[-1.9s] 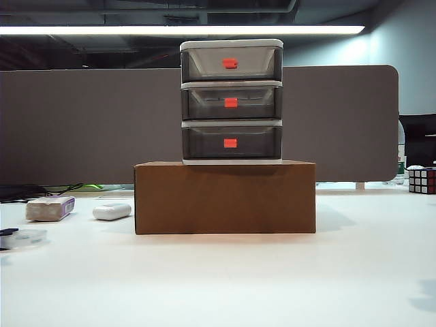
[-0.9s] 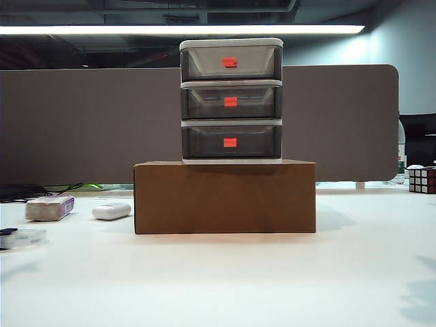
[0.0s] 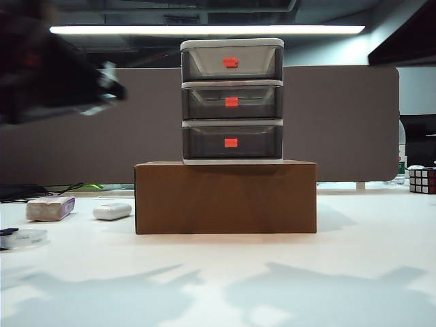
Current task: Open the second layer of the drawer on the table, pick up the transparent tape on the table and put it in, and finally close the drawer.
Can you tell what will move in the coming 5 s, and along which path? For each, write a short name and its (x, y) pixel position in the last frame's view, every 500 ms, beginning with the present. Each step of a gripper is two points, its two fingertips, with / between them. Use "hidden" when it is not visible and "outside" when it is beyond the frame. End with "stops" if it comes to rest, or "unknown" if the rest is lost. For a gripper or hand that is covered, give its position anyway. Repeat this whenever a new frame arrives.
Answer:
robot's left gripper: (107, 98)/(120, 93) (221, 107)/(236, 102) (224, 95)/(240, 90) (224, 108)/(240, 107) (219, 110)/(240, 109) (218, 111)/(238, 109) (221, 104)/(242, 102) (219, 100)/(240, 99) (226, 102)/(246, 100) stops
robot's right gripper: (373, 55)/(373, 55) (290, 26)/(290, 26) (290, 28)/(290, 28) (274, 64)/(274, 64) (271, 50)/(271, 50) (271, 49)/(271, 49) (271, 49)/(271, 49) (271, 49)/(271, 49) (270, 44)/(270, 44) (263, 36)/(263, 36) (251, 48)/(251, 48)

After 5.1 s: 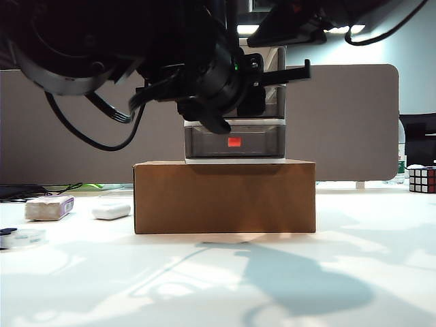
robot's left gripper: (229, 102)/(244, 100) (229, 102)/(244, 100) (229, 102)/(244, 101) (235, 102)/(238, 102) (236, 103)/(240, 102) (233, 100)/(237, 99) (229, 101)/(245, 100) (231, 106)/(247, 104) (234, 104)/(249, 102) (234, 105)/(244, 103) (245, 102)/(248, 101)
robot's right gripper: (249, 41)/(249, 41) (244, 42)/(244, 42) (257, 40)/(257, 40) (254, 54)/(254, 54) stops

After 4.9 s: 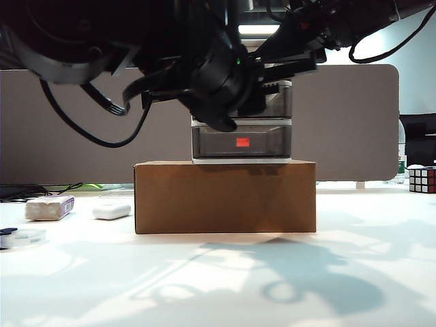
transparent tape roll with black cutter: (22, 238) (22, 238) (22, 238) (22, 238) (22, 238) (22, 238) (22, 238) (22, 238) (22, 238) (42, 191) (75, 111)
translucent second drawer with red handle: (242, 102) (248, 97) stops
robot's left gripper: (243, 103)/(246, 102) (249, 93)/(253, 92) (257, 101)/(261, 100) (269, 79)/(274, 78) (75, 10)/(80, 9) outside/(4, 132) outside/(8, 197) (8, 208)/(17, 223) (21, 237)/(28, 251) (25, 239)/(29, 247) (63, 121)/(66, 125)
robot's right gripper: (253, 56)/(253, 56) (252, 56)/(252, 56) (252, 56)/(252, 56) (253, 57)/(253, 57) (259, 25)/(259, 25) (271, 6)/(271, 6) (273, 17)/(273, 17) (278, 37)/(278, 37) (279, 38)/(279, 38) (279, 39)/(279, 39) (282, 27)/(282, 27)

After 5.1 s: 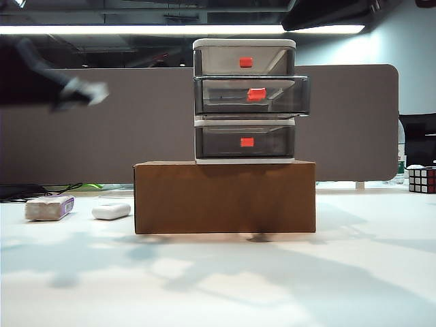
transparent tape roll with black cutter: (82, 95) (198, 30) (231, 50) (232, 55) (231, 59) (233, 57) (234, 58) (231, 78) (227, 94) (222, 96) (221, 96)
translucent second drawer with red handle: (251, 96) (251, 96) (251, 96) (251, 96) (251, 96) (251, 96) (251, 96) (251, 96) (249, 96) (243, 97) (242, 97)
robot's left gripper: (85, 97)/(87, 102) (202, 39)/(212, 42) (232, 48)/(244, 52) (231, 56)/(243, 61) (230, 56)/(243, 61) (233, 53)/(250, 59) (235, 53)/(254, 59) (233, 56)/(253, 63) (227, 60)/(248, 69) (225, 53)/(249, 65) (234, 30)/(252, 33)
robot's right gripper: (283, 23)/(283, 23) (287, 10)/(287, 10) (289, 5)/(289, 5) (289, 5)/(289, 5) (289, 5)/(289, 5) (290, 7)/(290, 7) (291, 7)/(291, 7) stops

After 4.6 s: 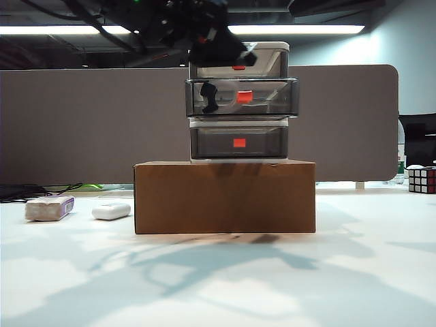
transparent tape roll with black cutter: (221, 96) (221, 96) (221, 96) (221, 96) (221, 96) (222, 97) (223, 98) (223, 98) (223, 98) (223, 101) (228, 106)
robot's left gripper: (231, 50)/(254, 62) (224, 30)/(243, 33) (212, 50)/(230, 49) (215, 65)/(233, 65) (223, 71)/(242, 72) (227, 77)/(247, 80) (224, 74)/(243, 79) (224, 75)/(242, 82) (224, 64)/(244, 71) (223, 73)/(242, 80) (226, 70)/(244, 76)

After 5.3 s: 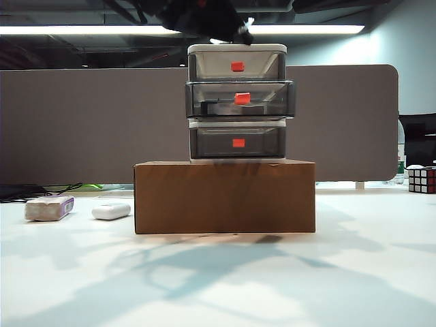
robot's left gripper: (231, 38)/(250, 41) (239, 55)/(240, 55) (218, 90)/(219, 90) (219, 76)/(221, 76) (219, 96)/(220, 95) (218, 105)/(220, 105) (188, 75)/(189, 74) (85, 79)/(86, 78) (24, 89)/(26, 88) (12, 89)/(14, 88) (2, 113)/(5, 113)
robot's right gripper: (294, 4)/(294, 4) (294, 4)/(294, 4) (295, 5)/(295, 5) (295, 5)/(295, 5) (297, 6)/(297, 6) (300, 10)/(300, 10) outside outside outside outside outside

